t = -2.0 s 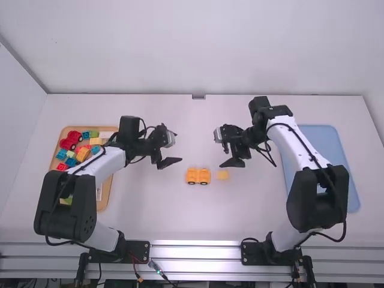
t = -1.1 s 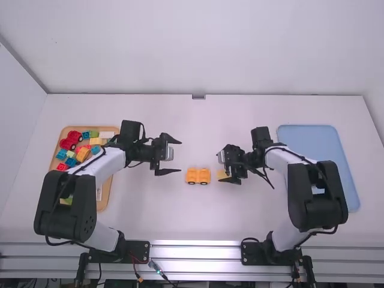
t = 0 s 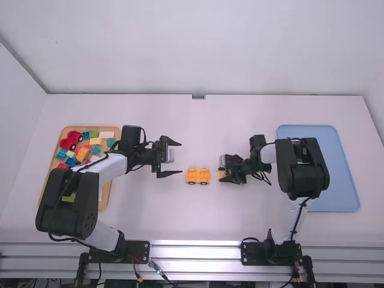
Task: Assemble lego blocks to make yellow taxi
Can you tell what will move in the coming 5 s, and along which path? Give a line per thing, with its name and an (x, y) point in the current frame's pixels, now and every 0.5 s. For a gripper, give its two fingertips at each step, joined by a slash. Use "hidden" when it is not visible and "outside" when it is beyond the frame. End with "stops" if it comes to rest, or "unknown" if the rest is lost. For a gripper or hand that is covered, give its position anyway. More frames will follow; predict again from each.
small yellow brick: (223, 175) (223, 174) (224, 174) (224, 174) (223, 173) (221, 171) (220, 169) (219, 162) (213, 164) (208, 172) (205, 174)
robot's left gripper: (181, 145)/(182, 171) (181, 145)/(182, 171) (183, 146)/(183, 171) (183, 146)/(183, 171) (184, 146)/(184, 172) (193, 156)/(191, 180) (200, 164)/(198, 186) (201, 167)/(199, 189) (201, 167)/(199, 186) (201, 170)/(199, 182) (201, 170)/(199, 182)
robot's right gripper: (220, 180)/(219, 170) (221, 180)/(221, 169) (220, 180)/(220, 170) (224, 178)/(225, 170) (224, 178)/(224, 172) (223, 176)/(223, 170) (221, 173)/(220, 167) (220, 170)/(219, 163) (212, 167)/(213, 161) (207, 175)/(207, 169) (206, 178)/(207, 171)

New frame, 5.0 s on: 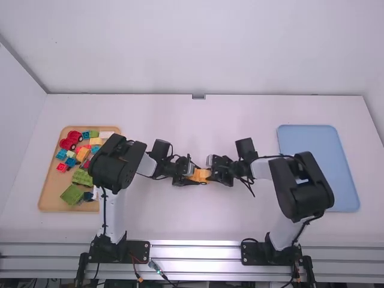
robot's right gripper: (206, 178)/(207, 171) (206, 178)/(206, 171) (205, 177)/(205, 171) (205, 181)/(206, 168) (202, 180)/(201, 168) (202, 174)/(202, 174) (203, 172)/(203, 172) (201, 172)/(201, 172) (202, 173)/(202, 173) (201, 172)/(201, 172) (212, 157)/(217, 138)

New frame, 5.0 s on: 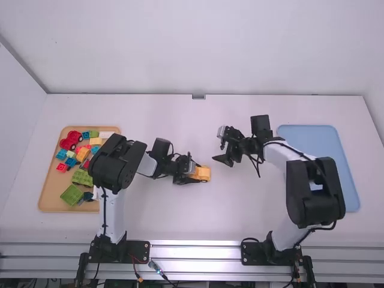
robot's left gripper: (201, 168)/(200, 181) (200, 161)/(200, 183) (196, 162)/(197, 183) (181, 153)/(185, 173) (159, 133)/(170, 151) (118, 95)/(139, 111) (90, 99)/(112, 107) (78, 124)/(100, 126) (77, 134)/(99, 129) (81, 138)/(98, 123) (86, 142)/(98, 126)
robot's right gripper: (212, 157)/(217, 138) (217, 154)/(226, 135) (215, 155)/(224, 135) (215, 155)/(224, 135) (215, 154)/(224, 135) (209, 154)/(217, 133) (207, 154)/(215, 133) (208, 154)/(215, 133) (207, 154)/(215, 133) (207, 152)/(215, 132) (206, 151)/(216, 131)

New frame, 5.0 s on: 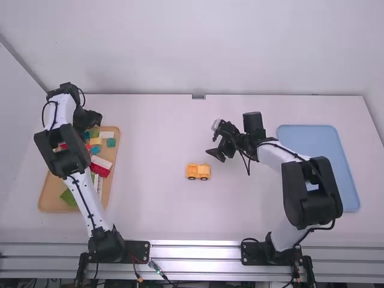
small yellow brick: (96, 142) (96, 142) (96, 142) (96, 142) (97, 142) (98, 142) (97, 141) (98, 141) (98, 141) (98, 140) (103, 137)
white brick: (106, 135) (106, 135) (106, 135) (106, 134) (109, 133) (112, 132) stops
robot's left gripper: (86, 142)/(98, 126) (90, 142)/(97, 132) (89, 144)/(96, 135) (89, 145)/(96, 136) (90, 148)/(99, 137) (92, 152)/(103, 136) (96, 146)/(102, 137) (97, 147)/(101, 139) stops

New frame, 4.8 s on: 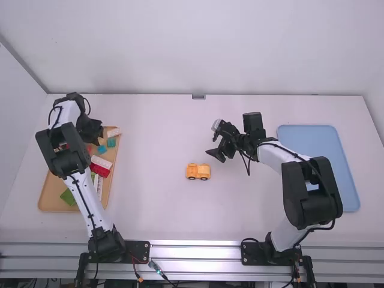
small yellow brick: (98, 139) (112, 134) (125, 130) (138, 128) (147, 135) (155, 143) (164, 153) (169, 166) (170, 170) stops
robot's left gripper: (98, 145)/(101, 139) (94, 141)/(98, 136) (100, 135)/(105, 130) (146, 118)/(151, 113) (147, 140)/(153, 136) (155, 153)/(163, 152) (161, 151)/(166, 155) (168, 166)/(168, 172) (168, 168)/(167, 175) (173, 160)/(170, 181) (172, 155)/(169, 176)
robot's right gripper: (206, 151)/(216, 131) (206, 151)/(216, 131) (206, 149)/(215, 129) (205, 145)/(214, 124) (211, 140)/(222, 119) (220, 130)/(234, 114) stops

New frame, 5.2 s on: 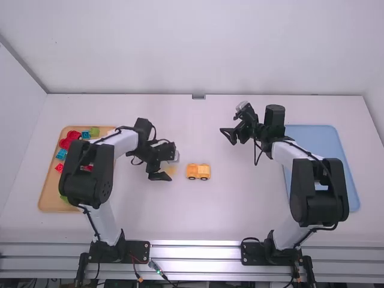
small yellow brick: (170, 170) (170, 170) (170, 170) (170, 170) (171, 170) (171, 171) (171, 171) (171, 163) (173, 164) (180, 165) (187, 166)
robot's left gripper: (174, 159)/(171, 180) (170, 158)/(172, 179) (169, 160)/(171, 181) (169, 158)/(171, 179) (170, 163)/(171, 179) (172, 165)/(172, 177) (172, 169)/(172, 175) (172, 160)/(172, 166) (174, 161)/(174, 167) (180, 164)/(179, 171) (184, 162)/(183, 169)
robot's right gripper: (221, 129)/(235, 114) (221, 129)/(235, 114) (220, 129)/(235, 114) (219, 130)/(233, 114) (219, 130)/(233, 115) (219, 130)/(233, 115) (219, 130)/(233, 115) (217, 133)/(231, 119) (209, 160)/(215, 140) (203, 180)/(204, 157) (199, 184)/(202, 163)

